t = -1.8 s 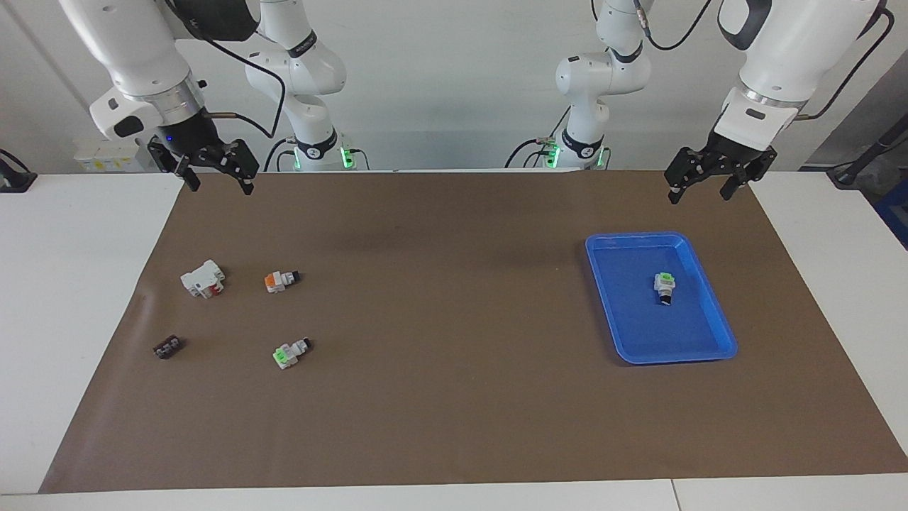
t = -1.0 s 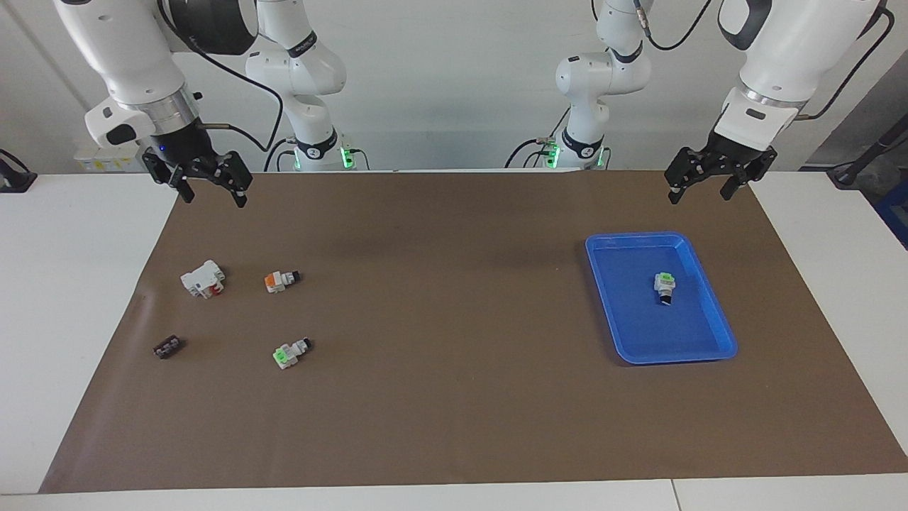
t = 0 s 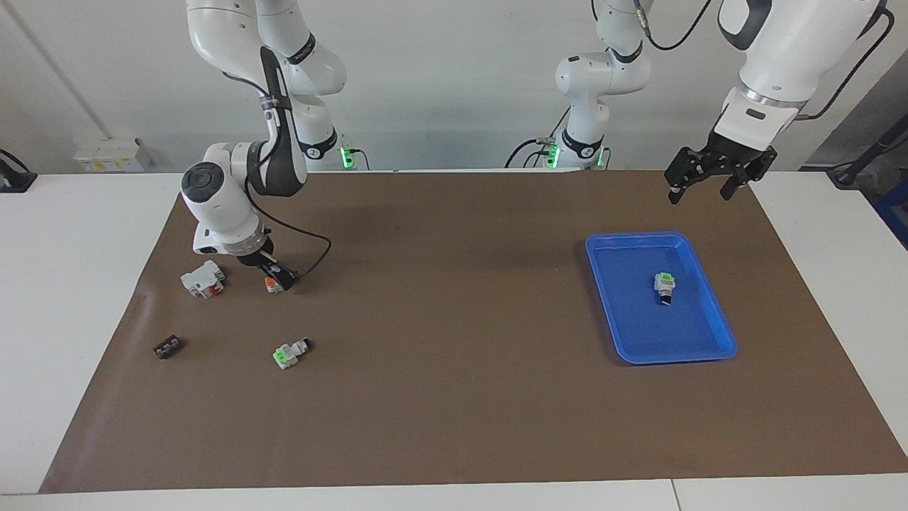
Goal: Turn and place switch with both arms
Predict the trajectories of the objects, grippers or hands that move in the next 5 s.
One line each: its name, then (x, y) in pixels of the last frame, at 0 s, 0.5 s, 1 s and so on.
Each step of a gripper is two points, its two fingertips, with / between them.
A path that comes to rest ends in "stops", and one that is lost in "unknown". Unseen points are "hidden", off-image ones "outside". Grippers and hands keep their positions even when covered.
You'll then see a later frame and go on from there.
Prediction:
white switch with orange block and black knob: (281, 281) (281, 281) (281, 281) (278, 279) (281, 277) (316, 267) (377, 236) (430, 194) (480, 177) (506, 175) (512, 180)
robot's left gripper: (677, 199)/(726, 195) (677, 199)/(726, 195) (677, 199)/(726, 195) (677, 199)/(726, 195) (677, 199)/(726, 195) (677, 199)/(726, 195) (677, 199)/(725, 195) (651, 193)/(699, 191) (611, 183)/(641, 182) (592, 180)/(604, 177) (560, 176)/(569, 172)
robot's right gripper: (263, 268)/(288, 288) (261, 267)/(285, 288) (264, 267)/(286, 288) (272, 271)/(287, 287) (274, 278)/(283, 288) (304, 270)/(311, 281) (381, 234)/(385, 248) (435, 185)/(439, 200) (498, 165)/(503, 179) (502, 170)/(505, 185) (508, 178)/(509, 194)

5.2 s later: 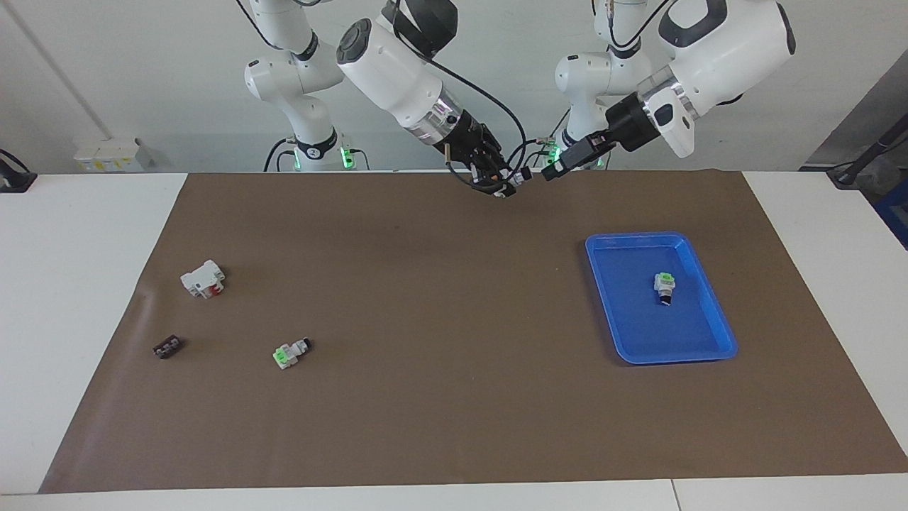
white switch with orange block and black knob: (514, 182) (514, 182) (514, 182) (514, 182) (514, 182) (514, 182) (514, 182) (514, 181) (514, 179) (522, 180) (576, 203)
robot's left gripper: (546, 175)/(556, 172) (532, 179)/(540, 177) (531, 177)/(537, 175) (527, 174)/(532, 174) (528, 174)/(530, 174) (528, 173)/(530, 174) (528, 172)/(531, 175) (528, 170)/(531, 174) (528, 168)/(531, 172) (533, 171)/(536, 175) (588, 191)/(591, 194)
robot's right gripper: (512, 178)/(513, 193) (513, 178)/(514, 193) (513, 178)/(514, 193) (513, 178)/(514, 194) (513, 178)/(514, 194) (513, 178)/(514, 194) (513, 178)/(514, 194) (513, 177)/(514, 193) (514, 176)/(515, 191) (511, 174)/(513, 197) (486, 173)/(500, 198)

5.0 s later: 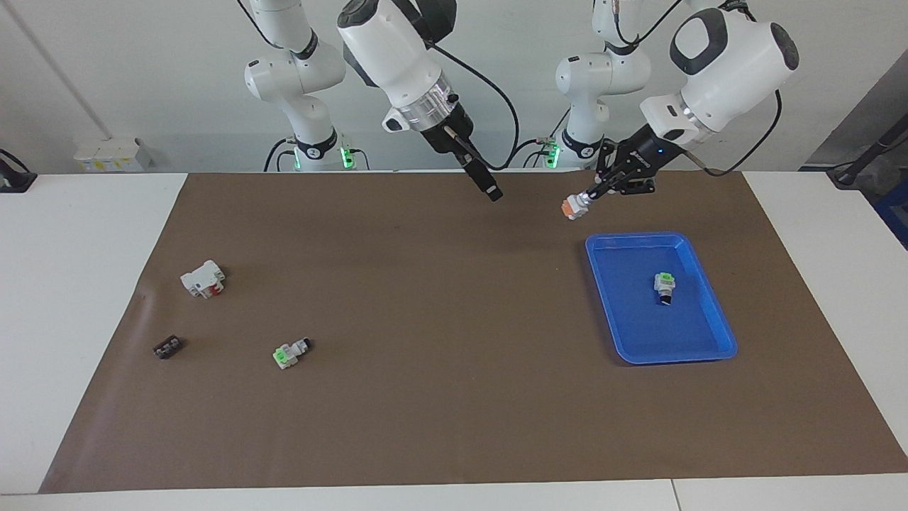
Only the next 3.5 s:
white switch with orange block and black knob: (579, 204) (646, 215) (660, 239) (650, 264) (646, 276) stops
robot's left gripper: (592, 191)/(595, 194) (661, 205)/(665, 206) (682, 224)/(686, 224) (649, 255)/(653, 255) (653, 262)/(671, 261) (666, 236)/(709, 235) (667, 208)/(715, 207) (675, 218)/(724, 216)
robot's right gripper: (484, 174)/(499, 198) (409, 218)/(438, 230) (302, 243)/(345, 252) (265, 221)/(312, 230) (193, 197)/(245, 202) (172, 186)/(224, 190) (178, 186)/(230, 189) (180, 189)/(231, 192)

